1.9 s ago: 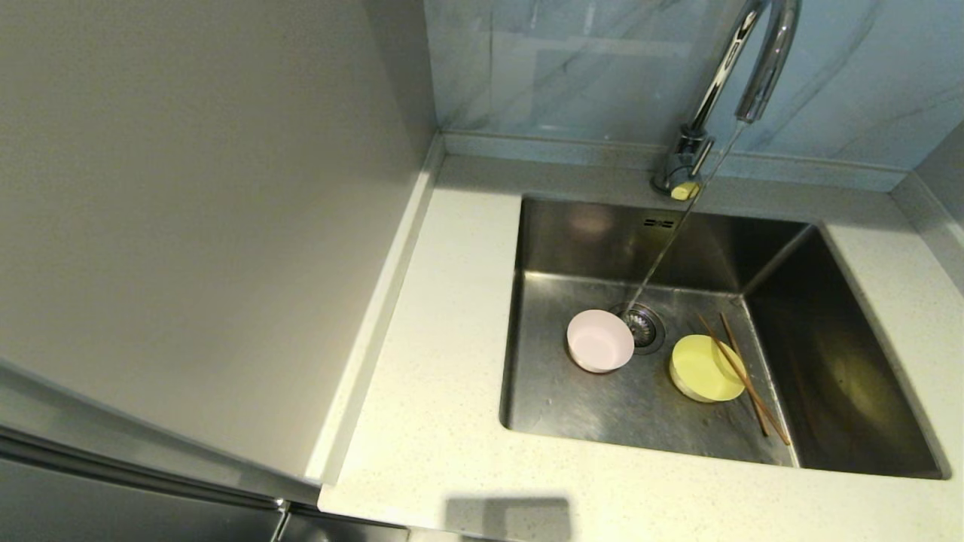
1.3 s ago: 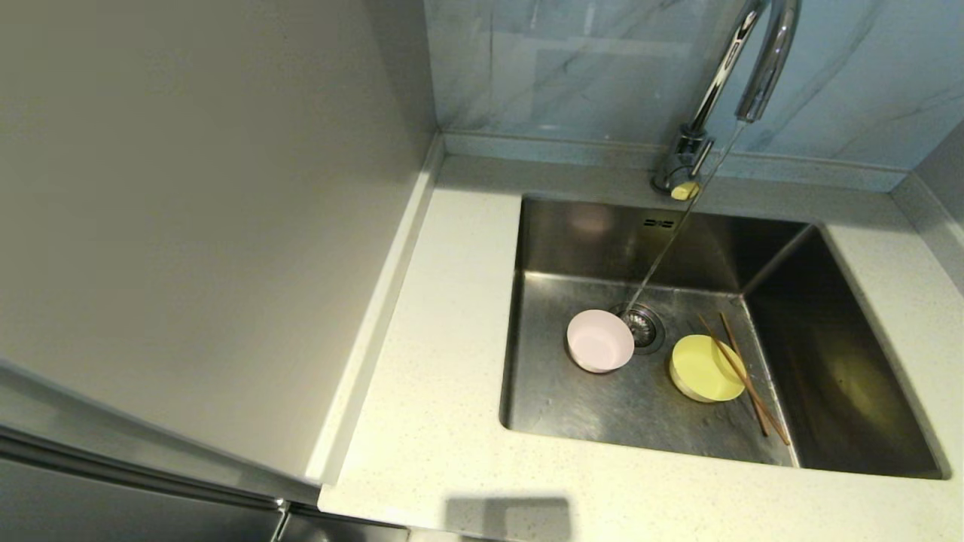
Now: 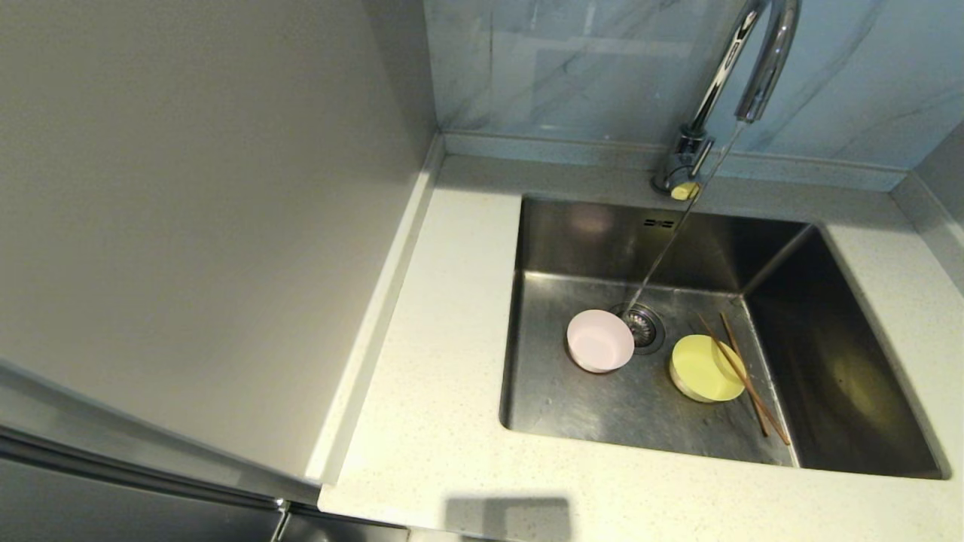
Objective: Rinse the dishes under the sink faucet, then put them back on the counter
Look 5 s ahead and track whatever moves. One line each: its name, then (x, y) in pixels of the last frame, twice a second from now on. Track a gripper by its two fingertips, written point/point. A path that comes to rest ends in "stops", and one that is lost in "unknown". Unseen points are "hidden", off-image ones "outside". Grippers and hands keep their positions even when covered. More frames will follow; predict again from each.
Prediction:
robot's right gripper: outside outside outside (960, 149)/(962, 150) (873, 190)/(874, 192) (775, 158)/(775, 160) (722, 162)/(722, 164) (711, 155)/(711, 156) (700, 151)/(701, 152) (697, 129)/(697, 130) (696, 122)/(696, 123)

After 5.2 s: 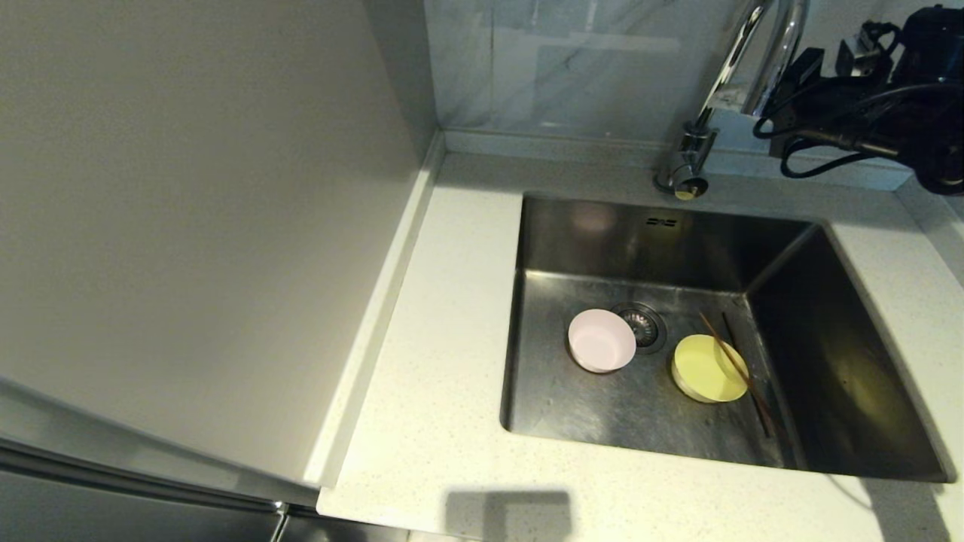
robot's right gripper: (716, 102)/(716, 103) (769, 159)/(770, 160) (799, 281)/(800, 281) (794, 310)/(801, 308) (756, 329)/(792, 317) (723, 356)/(762, 336) (715, 370)/(756, 349) (704, 352)/(746, 331) (651, 344)/(693, 322) (617, 351)/(659, 330) (608, 329)/(652, 309)

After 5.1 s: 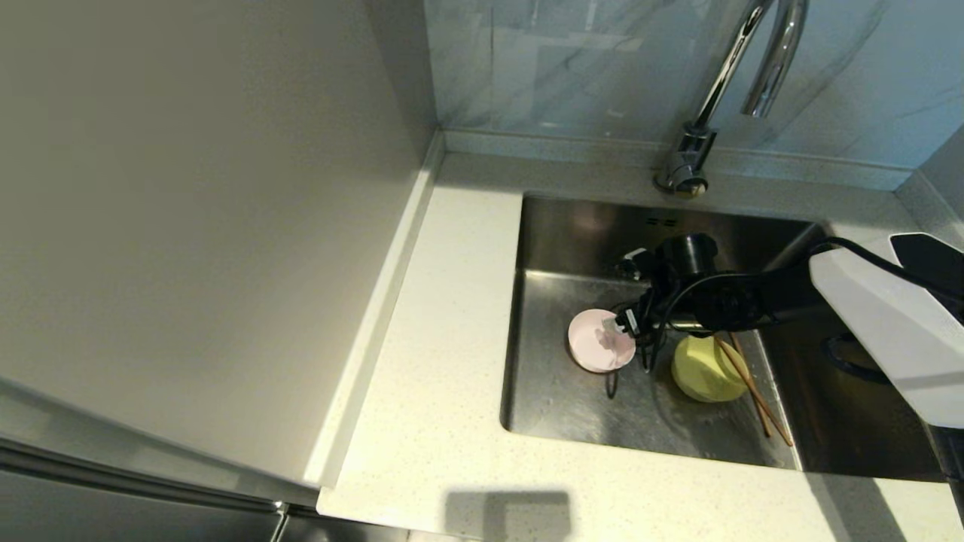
pink bowl: (601, 342) (601, 342) (601, 342) (601, 342) (605, 337) (628, 315) (711, 270) (842, 204) (938, 136) (962, 112) (959, 181)
robot's right gripper: (608, 331)/(651, 311) (607, 341)/(650, 321) (607, 344)/(650, 324) (613, 344)/(649, 327) (631, 336)/(632, 336) (649, 310)/(650, 310) (725, 277)/(727, 276) (915, 170)/(917, 170) outside outside outside

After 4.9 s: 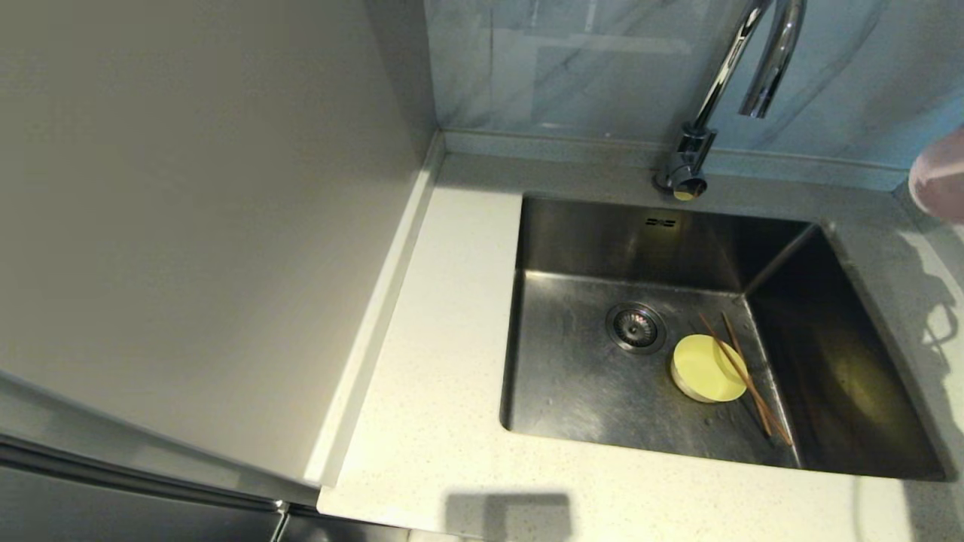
pink bowl: (962, 175) (923, 221) (907, 226) (896, 229) stops
robot's right gripper: outside outside (956, 236)/(958, 236) (927, 237)/outside (933, 186)/outside (864, 183)/(958, 167) (833, 270)/(930, 246) (738, 292)/(816, 277) (701, 340)/(768, 324) (675, 378)/(736, 358) (656, 378)/(713, 361)

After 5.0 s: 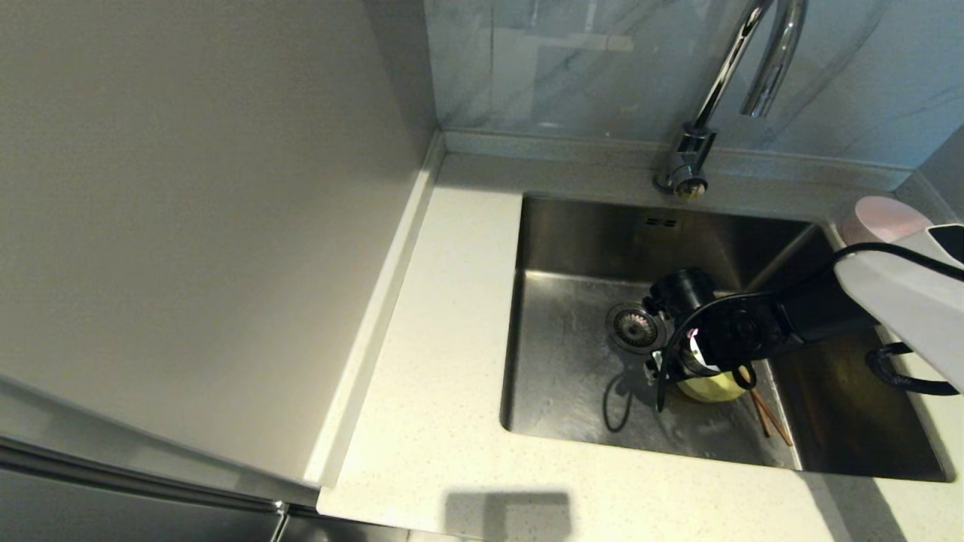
yellow bowl: (709, 369) (709, 369) (709, 369) (718, 357) (728, 339) (728, 305) (718, 282) (707, 284) (719, 291) (766, 306) (928, 349)
wooden chopstick: (746, 379) (746, 379) (746, 379) hidden (744, 318) (747, 353) stops
robot's right gripper: (656, 378)/(713, 361) (652, 374)/(708, 358) (660, 375)/(704, 363) (682, 364)/(683, 364) (687, 347)/(688, 347) (688, 303)/(690, 303) (699, 251)/(701, 252) (674, 222)/(674, 224) (658, 232)/(658, 234) (717, 261)/(717, 264) (917, 333)/(919, 333)

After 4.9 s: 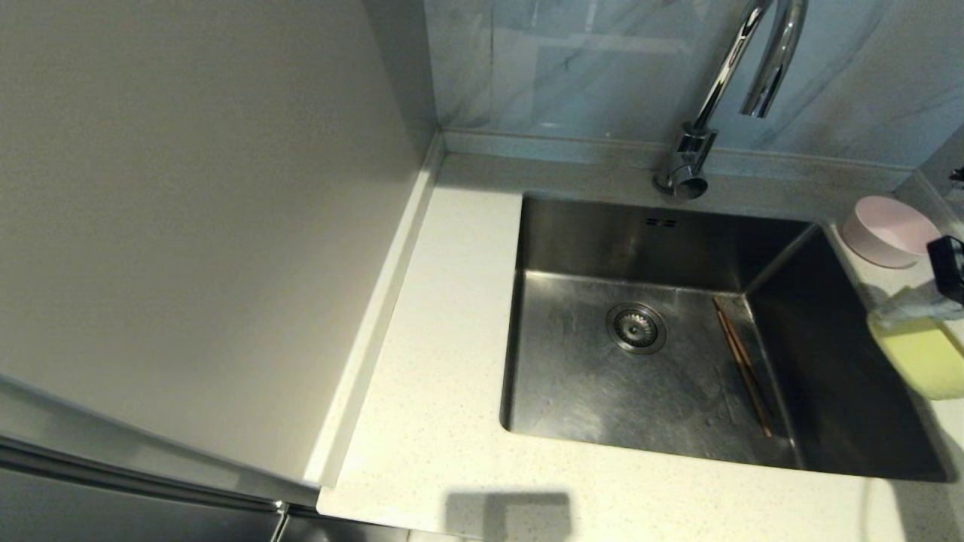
yellow bowl: (928, 349) hidden (962, 333) (962, 333) (962, 337) (962, 340) (962, 344) stops
robot's right gripper: (880, 325)/(882, 325) outside outside (943, 353)/(945, 352) (931, 354)/(933, 353) (926, 360)/(928, 359) (917, 360)/(941, 352) (894, 329)/(954, 312) (822, 296)/(881, 267) (763, 326)/(814, 293) (732, 346)/(780, 318)

